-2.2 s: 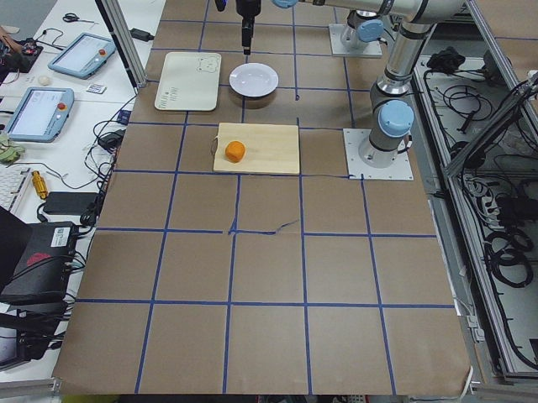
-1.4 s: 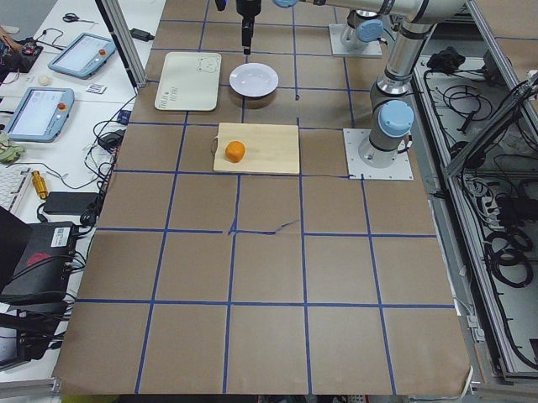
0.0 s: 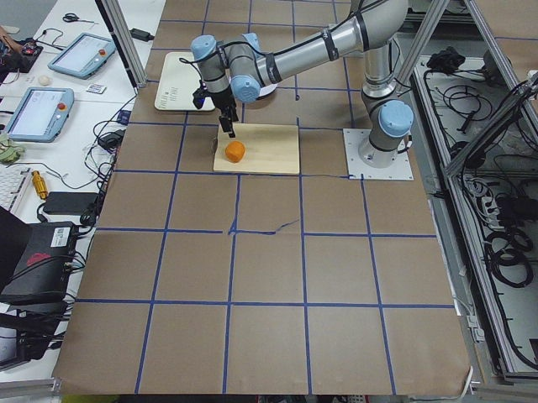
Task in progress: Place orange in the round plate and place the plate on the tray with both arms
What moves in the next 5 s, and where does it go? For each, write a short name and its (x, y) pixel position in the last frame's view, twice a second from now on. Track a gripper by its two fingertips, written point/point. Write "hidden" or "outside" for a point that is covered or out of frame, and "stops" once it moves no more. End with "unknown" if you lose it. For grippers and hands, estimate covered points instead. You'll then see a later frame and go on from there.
orange: (235, 151) (235, 151) (236, 140) (238, 121) (239, 103) (248, 89) (257, 78) stops
right gripper: (232, 137)/(226, 131) (233, 152)/(235, 142) (235, 147)/(238, 135) (239, 128)/(238, 117) (242, 109)/(237, 99) (252, 95)/(245, 86) (261, 84)/(254, 75) (257, 83)/(254, 75) (247, 76)/(243, 70) (240, 69)/(237, 64) (240, 63)/(241, 57)
left gripper: outside outside outside outside outside outside outside outside outside (253, 53)/(253, 48) (254, 64)/(254, 59)

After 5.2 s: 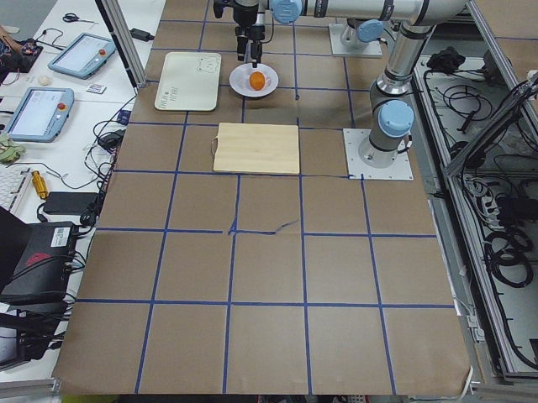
orange: (257, 81) (257, 81) (257, 81) (256, 80) (255, 80) (253, 79) (231, 72) (211, 68) (198, 74) (190, 77) (188, 77)
round white plate: (254, 80) (254, 80) (254, 80) (253, 79) (251, 79) (249, 78) (225, 70) (205, 65) (193, 71) (186, 75) (185, 75)
left gripper: (255, 67)/(255, 62) (255, 69)/(255, 64) (255, 71)/(255, 66) (254, 71)/(254, 67) (253, 70)/(253, 67) (252, 69)/(252, 66) (231, 62)/(231, 59) (212, 58)/(212, 55) (201, 62)/(201, 59) (194, 59)/(195, 55) (196, 39)/(197, 35)

